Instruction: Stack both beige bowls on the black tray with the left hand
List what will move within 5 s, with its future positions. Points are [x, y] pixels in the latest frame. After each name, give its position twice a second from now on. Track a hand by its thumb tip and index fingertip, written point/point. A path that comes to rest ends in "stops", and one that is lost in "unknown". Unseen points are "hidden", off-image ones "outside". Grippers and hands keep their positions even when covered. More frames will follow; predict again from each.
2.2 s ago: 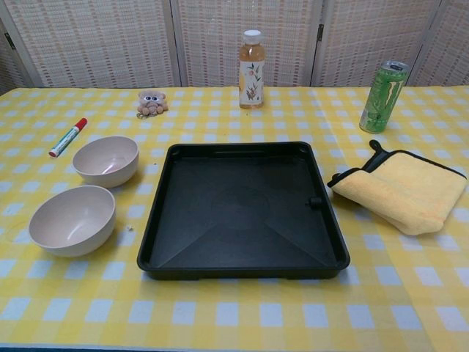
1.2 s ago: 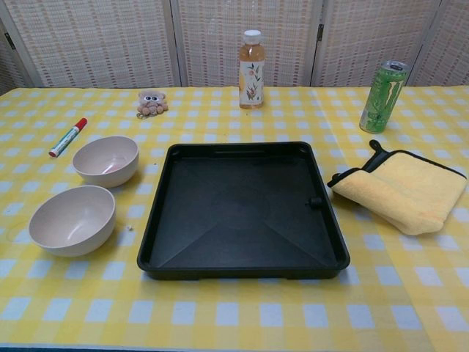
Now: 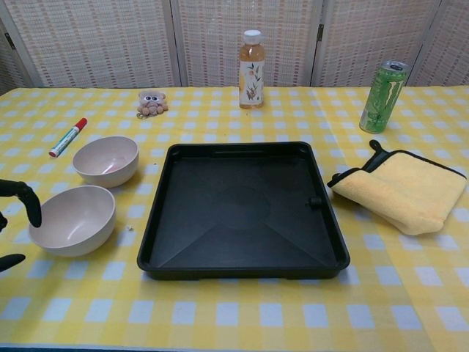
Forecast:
beige bowl: [73, 221] [73, 221] [73, 221] [86, 216] [102, 209] [139, 169] [209, 172] [226, 184] [222, 195] stops
left robot hand: [24, 257]/[37, 226] [49, 257]/[57, 234] [65, 254]/[72, 241] [68, 242]/[73, 233] [68, 227]/[71, 221] [108, 188]/[111, 181] [184, 188]/[186, 180] [203, 192]/[207, 186] [204, 195]/[223, 147] [125, 186]/[131, 165] [106, 179]/[108, 164]

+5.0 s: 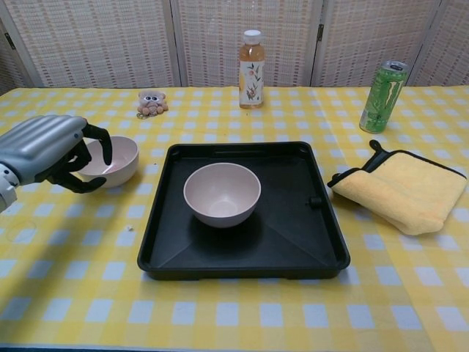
beige bowl with pink bottom: [106, 161] [106, 161] [106, 161] [101, 148] [115, 138] [141, 136] [176, 147] [204, 163] [215, 175] [218, 178] [221, 186]
left robot hand: [106, 179]/[108, 164] [103, 177]/[105, 167] [99, 181]/[102, 172] [97, 181]/[93, 176] [108, 173]/[103, 168] [128, 176]/[123, 170] [154, 187]/[151, 181] [177, 197]/[176, 193] [191, 208]/[189, 202] [193, 210]/[192, 204] [193, 207]/[208, 187]

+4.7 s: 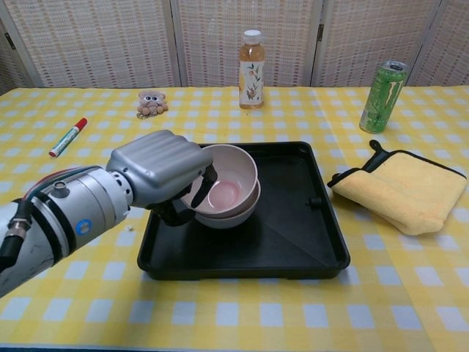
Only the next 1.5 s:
left robot hand: [194, 213]/[193, 207] [193, 202]/[217, 173] outside outside

